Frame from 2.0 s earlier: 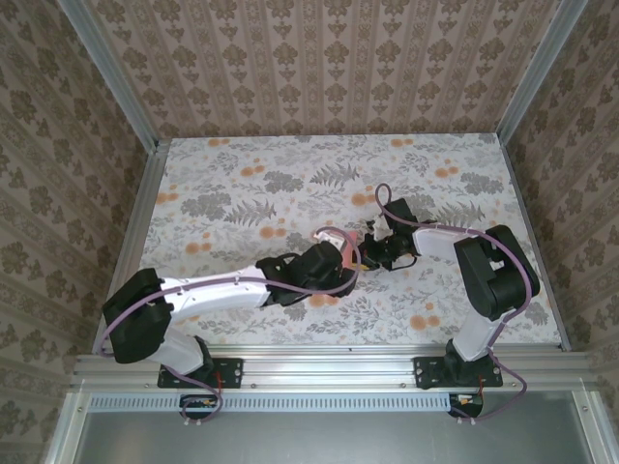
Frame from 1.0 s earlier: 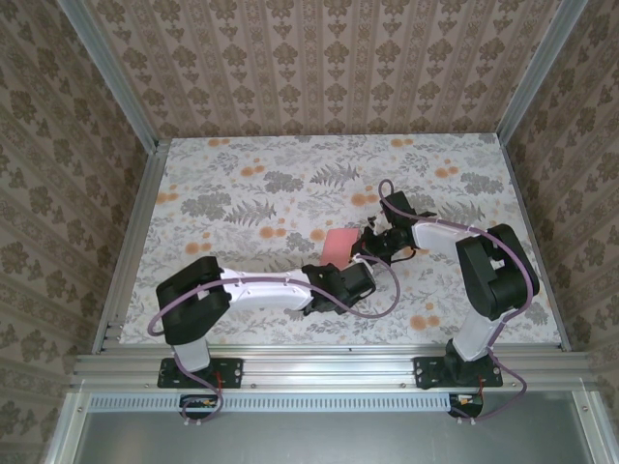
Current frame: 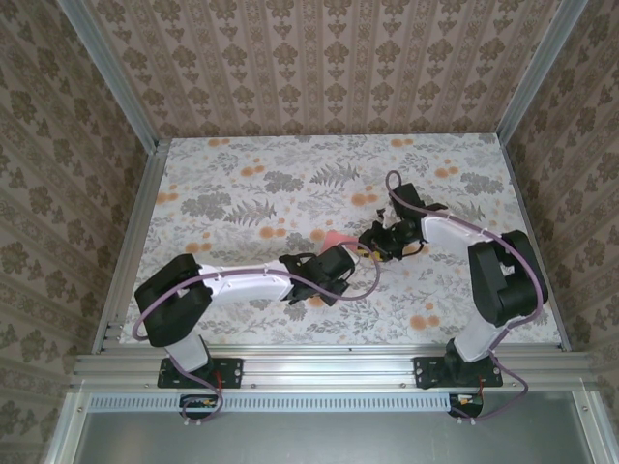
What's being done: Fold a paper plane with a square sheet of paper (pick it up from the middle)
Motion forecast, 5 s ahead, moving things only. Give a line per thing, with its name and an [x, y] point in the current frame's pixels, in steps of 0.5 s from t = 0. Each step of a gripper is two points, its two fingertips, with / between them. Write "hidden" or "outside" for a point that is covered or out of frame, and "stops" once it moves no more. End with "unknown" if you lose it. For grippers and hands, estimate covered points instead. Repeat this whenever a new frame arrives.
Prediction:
robot's left gripper: [334, 282]/[334, 282] [338, 284]/[339, 284] [337, 280]/[337, 280] [335, 275]/[335, 275] [331, 272]/[332, 272] [330, 272]/[330, 272] [331, 268]/[331, 268] [332, 270]/[332, 271] stops
robot's right gripper: [357, 251]/[364, 256] [344, 243]/[345, 244] [348, 256]/[349, 256] stops

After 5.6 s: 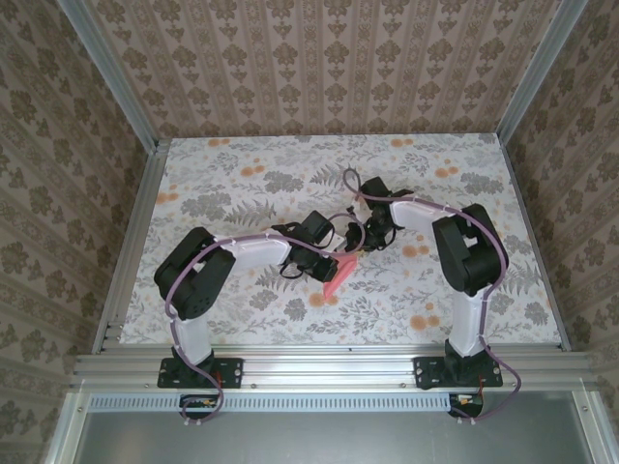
robot's right gripper: [346, 251]/[350, 251] [351, 258]/[351, 258] [345, 261]/[345, 261] [345, 261]/[346, 262] [346, 270]/[346, 270] [344, 268]/[345, 268] [339, 271]/[340, 272] [342, 272]/[342, 272] [339, 279]/[339, 279] [335, 281]/[335, 281] [332, 284]/[332, 284]

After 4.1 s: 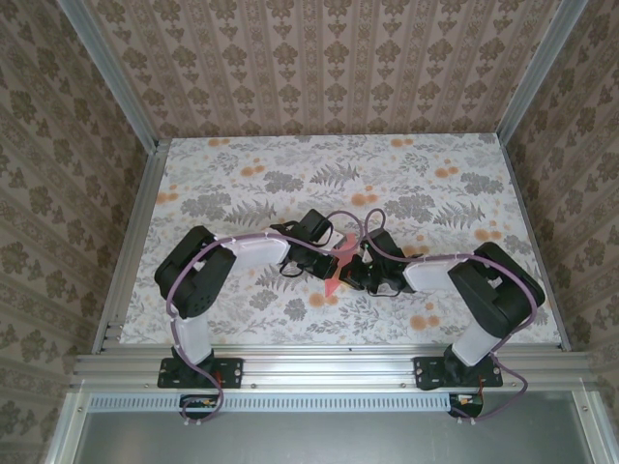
robot's right gripper: [339, 279]/[339, 279] [333, 282]/[334, 282] [333, 284]/[333, 284] [330, 288]/[330, 288] [325, 287]/[325, 288] [351, 263]/[351, 263] [342, 243]/[343, 243] [345, 248]/[345, 248] [346, 246]/[347, 246] [361, 262]/[362, 262] [330, 290]/[330, 291]

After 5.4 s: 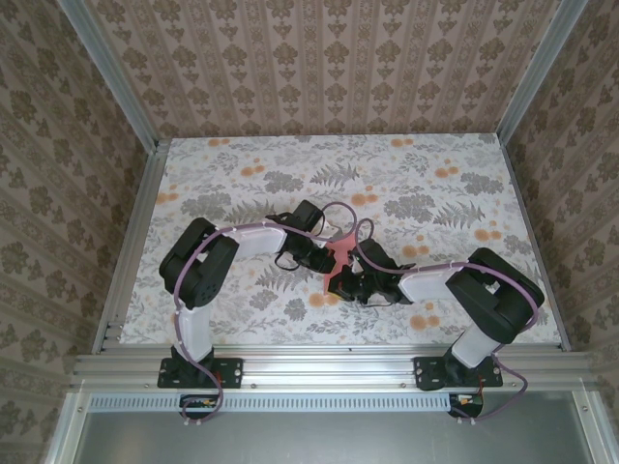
robot's right gripper: [327, 290]/[327, 291] [328, 290]/[329, 290] [326, 285]/[326, 285] [327, 290]/[327, 290] [324, 286]/[325, 287] [327, 292]/[327, 292] [323, 292]/[324, 292] [330, 278]/[330, 278] [331, 282]/[331, 282] [335, 276]/[335, 277] [342, 256]/[342, 256]

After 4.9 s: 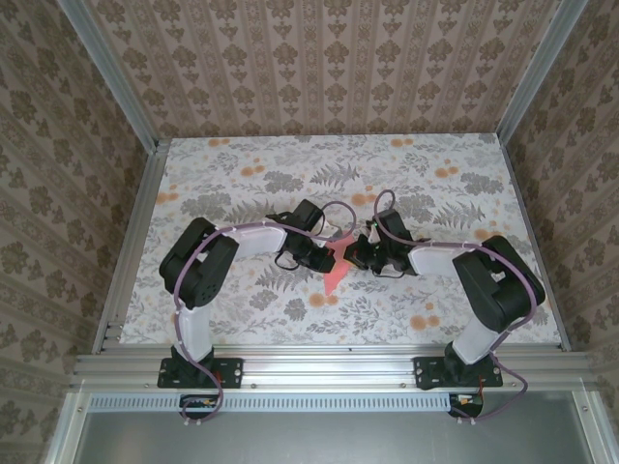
robot's right gripper: [343, 258]/[343, 259] [345, 261]/[345, 261] [346, 254]/[346, 255] [350, 258]/[353, 260] [355, 244]/[362, 249] [352, 251]/[360, 257] [352, 256]/[361, 262] [349, 252]/[357, 259] [348, 251]/[354, 256] [344, 253]/[347, 255] [346, 253]/[347, 253]

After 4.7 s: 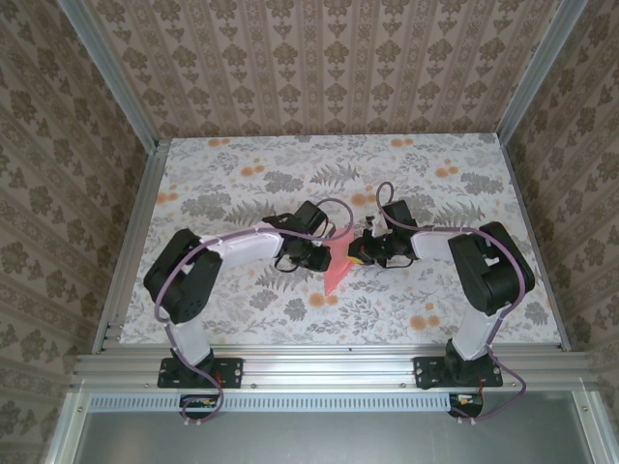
robot's left gripper: [321, 264]/[325, 265] [337, 272]/[347, 279] [331, 271]/[342, 279] [330, 270]/[343, 278] [328, 276]/[338, 283] [328, 275]/[336, 280] [329, 275]/[333, 278] [331, 277]/[331, 277] [321, 279]/[321, 279] [322, 274]/[322, 274] [323, 270]/[323, 270]

